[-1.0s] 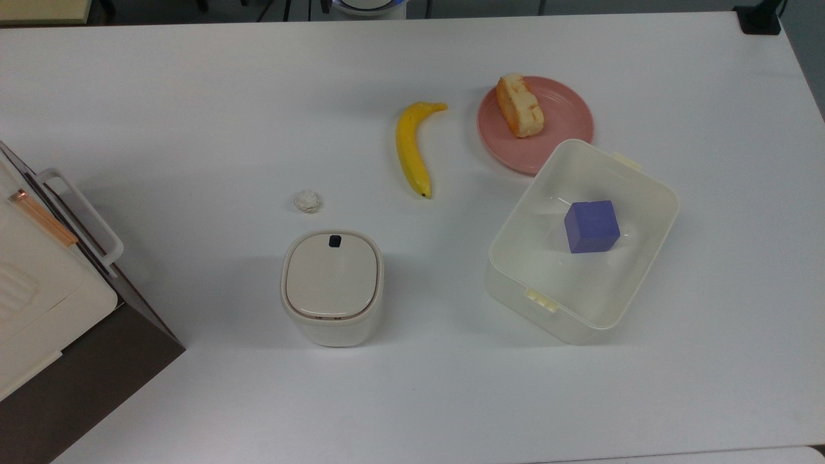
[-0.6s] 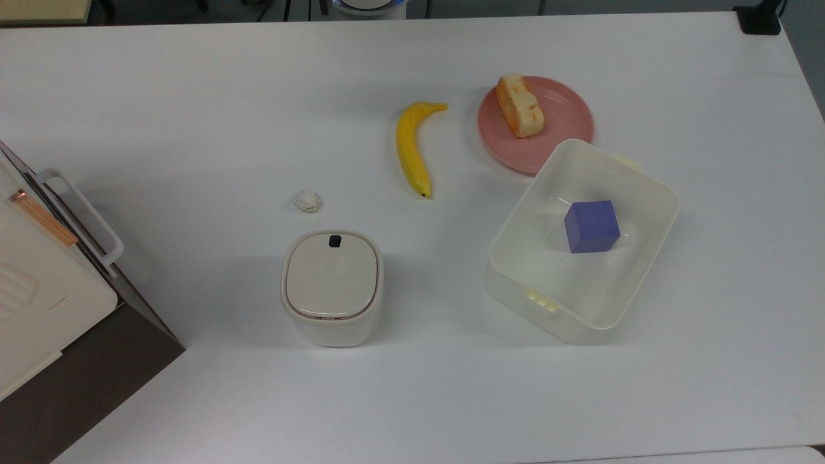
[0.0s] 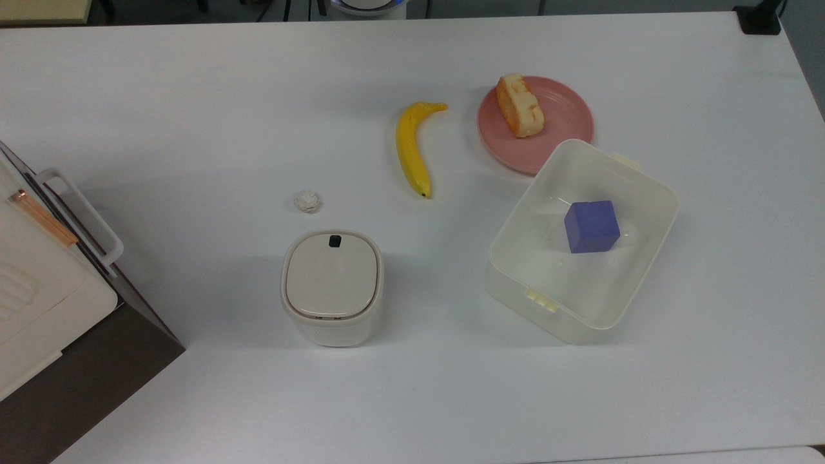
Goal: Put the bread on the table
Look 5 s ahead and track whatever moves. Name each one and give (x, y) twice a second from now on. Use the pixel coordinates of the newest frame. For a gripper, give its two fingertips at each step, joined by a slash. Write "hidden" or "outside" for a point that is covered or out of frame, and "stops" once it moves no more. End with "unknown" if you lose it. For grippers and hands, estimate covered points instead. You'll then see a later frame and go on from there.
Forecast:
black robot gripper: outside outside outside outside outside outside (437, 62)/(501, 64) (479, 85)/(527, 87) (496, 92)/(530, 90) (504, 92)/(517, 91) (502, 95)/(515, 95)

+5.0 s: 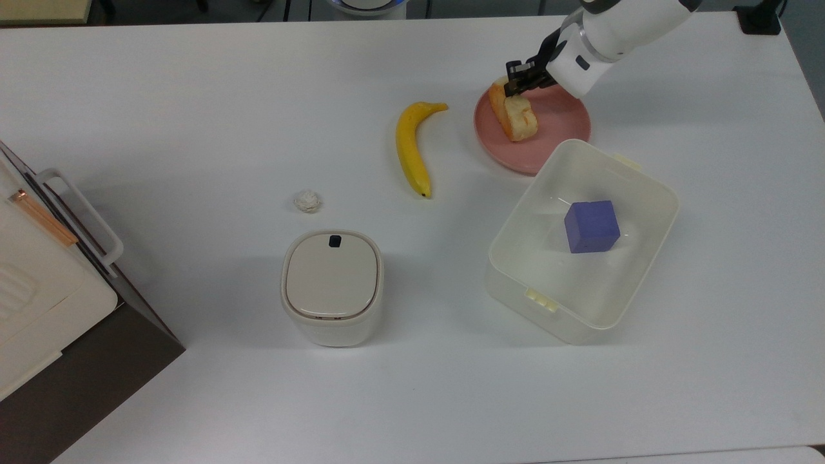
slice of bread: (513, 110) (435, 130) (352, 145) (345, 160) stops
black robot gripper: (505, 94)/(518, 94) (428, 110)/(442, 111) (345, 125)/(361, 128) (328, 123)/(363, 136) (309, 112)/(367, 137) (293, 92)/(358, 122) outside outside outside outside outside

